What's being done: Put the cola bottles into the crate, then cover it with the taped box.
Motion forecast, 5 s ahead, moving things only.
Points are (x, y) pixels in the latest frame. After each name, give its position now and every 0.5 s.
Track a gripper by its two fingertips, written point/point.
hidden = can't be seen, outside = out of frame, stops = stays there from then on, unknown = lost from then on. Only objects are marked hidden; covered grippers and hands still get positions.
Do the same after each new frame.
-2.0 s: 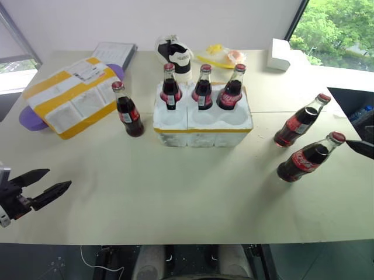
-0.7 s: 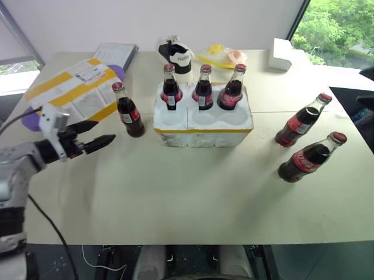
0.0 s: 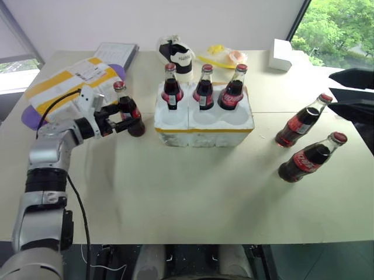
glass cola bottle: (129, 113) (130, 113) (145, 54) (170, 85) (176, 106) (176, 109) stops
glass cola bottle: (314, 162) (314, 162) (314, 162) (314, 162) (314, 162) (314, 162) (314, 162) (314, 162) (314, 162) (314, 162) (315, 138)
left gripper: (126, 105)/(141, 119) (132, 109)/(144, 118) (151, 54)/(164, 70) (174, 86)/(182, 103) (181, 100)/(189, 121) (166, 96)/(167, 122) (164, 109)/(163, 136) (169, 116)/(168, 143) (172, 118)/(171, 146) stops
right gripper: (327, 105)/(328, 76) (324, 100)/(326, 71) (315, 111)/(320, 85) (316, 116)/(323, 88) (310, 121)/(319, 93) (326, 113)/(343, 87) outside (324, 177)/(350, 168) (302, 172)/(330, 168) (295, 162)/(323, 161) (289, 136)/(312, 134)

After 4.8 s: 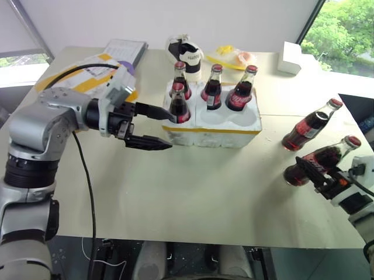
glass cola bottle: (318, 163) (311, 101) (239, 99) (206, 108) stops
glass cola bottle: (305, 124) (305, 124) (305, 124) (305, 124) (305, 124) (305, 124) (305, 124) (300, 123) (278, 114) (255, 106) (240, 105)
left gripper: (174, 117)/(173, 146) (172, 119)/(173, 148) (166, 114)/(169, 142) (164, 114)/(168, 142) (172, 108)/(175, 137) (177, 105)/(179, 134) (176, 104)/(178, 133) (174, 103)/(176, 134) (172, 104)/(175, 134) (170, 104)/(174, 134) (152, 106)/(161, 134)
right gripper: (296, 157)/(317, 157) (279, 104)/(305, 98) (218, 108)/(235, 99) (189, 118)/(204, 99) (231, 136)/(251, 126) (273, 144)/(299, 141) (291, 133)/(320, 133) (279, 122)/(301, 118) (256, 117)/(275, 112) (233, 113)/(248, 105) (221, 110)/(236, 99)

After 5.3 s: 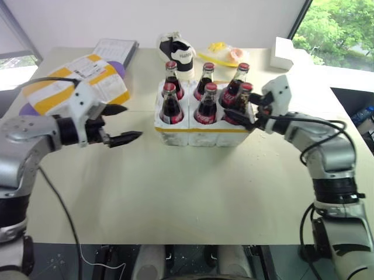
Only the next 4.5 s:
white foam box with yellow tape: (77, 96) (77, 96) (77, 96) (77, 94) (79, 86) (86, 44) (146, 29) (216, 63) (214, 86) (213, 90)
left gripper: (128, 108)/(143, 133) (29, 133)/(55, 143) (16, 111)/(38, 122) (34, 102)/(47, 114) (36, 94)/(43, 102) (27, 46)/(34, 54) (74, 27)/(79, 36) (144, 53)/(147, 64) (147, 69)/(151, 85) (112, 95)/(123, 120)
right gripper: (224, 111)/(241, 95) (277, 99)/(296, 80) (273, 114)/(281, 82) (277, 119)/(284, 82) (282, 119)/(291, 83) (287, 123)/(298, 91) (288, 123)/(302, 95) (290, 119)/(305, 92) (290, 123)/(305, 98) (296, 132)/(310, 108)

